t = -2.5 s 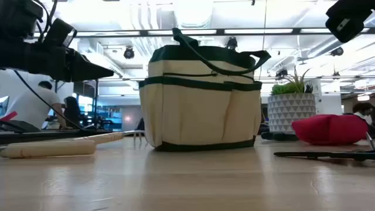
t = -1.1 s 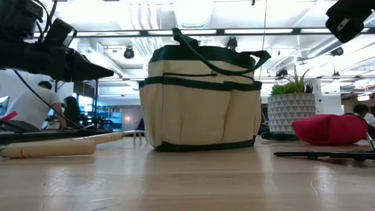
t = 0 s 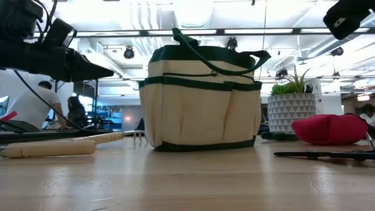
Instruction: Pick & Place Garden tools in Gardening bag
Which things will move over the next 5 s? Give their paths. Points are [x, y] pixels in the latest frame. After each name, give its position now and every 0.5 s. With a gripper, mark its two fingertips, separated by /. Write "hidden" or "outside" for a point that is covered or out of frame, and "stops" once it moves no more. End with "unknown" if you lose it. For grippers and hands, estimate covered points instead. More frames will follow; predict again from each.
robot's right gripper: [332, 13]/[332, 13] [331, 13]/[331, 13] [331, 13]/[331, 13] [308, 16]/[308, 16] [295, 3]/[295, 3] outside outside [273, 8]/[277, 8] [268, 26]/[269, 26] [277, 49]/[275, 48] [275, 59]/[275, 59]

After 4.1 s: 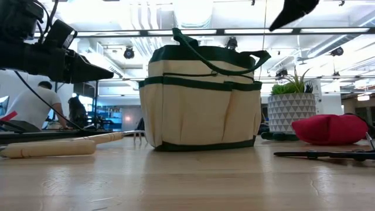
robot's right gripper: [270, 32]/[270, 32] [277, 52]/[275, 51] [276, 59]/[275, 58] [273, 71]/[272, 71] [273, 78]/[271, 78] [278, 89]/[275, 90] [279, 102]/[276, 101] [276, 113]/[274, 112] [274, 125]/[271, 125] [276, 134]/[274, 134] [278, 143]/[275, 143]

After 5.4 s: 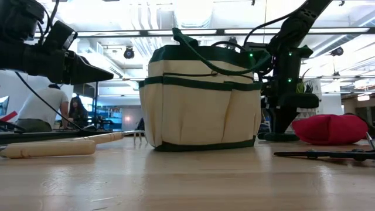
green-handled pruning shears: [285, 137] [285, 137] [285, 137] [286, 134] [284, 120] [284, 93] [284, 79] [282, 68] [271, 32] [262, 11] [254, 4]
robot's right gripper: [276, 141]/[275, 140] [276, 141]/[276, 140] [276, 140]/[276, 140] [280, 138]/[280, 138] [277, 121]/[277, 121] [270, 93]/[270, 93] [270, 78]/[270, 78] [268, 64]/[268, 65] [257, 26]/[257, 26] outside outside

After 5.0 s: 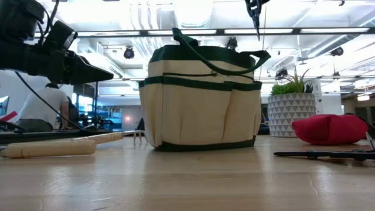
green-handled pruning shears: [254, 4] [246, 3] [235, 8] [227, 15] [220, 26] [214, 32] [210, 41] [207, 46] hidden hidden hidden
robot's right gripper: outside outside outside outside [203, 7]/[203, 7] [198, 20]/[198, 21] [200, 34]/[199, 34] [194, 59]/[194, 60] [188, 79]/[187, 79] stops

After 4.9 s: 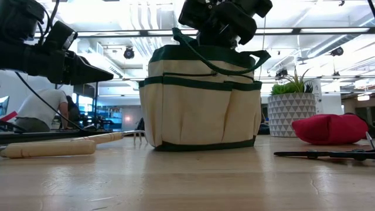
robot's right gripper: [186, 80]/[186, 80] [187, 81]/[187, 81] [187, 81]/[187, 81] [187, 96]/[186, 96] [188, 112]/[187, 112] [187, 111]/[187, 111] [189, 111]/[186, 111] [192, 100]/[188, 101] [194, 65]/[190, 68] [205, 53]/[202, 56] [223, 27]/[220, 29]

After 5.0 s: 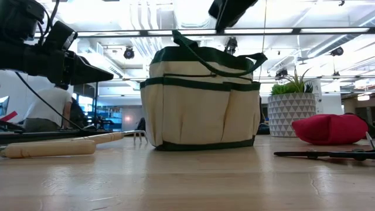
robot's right gripper: [223, 27]/[220, 29] outside outside outside outside [318, 3]/[316, 8] outside outside outside outside outside

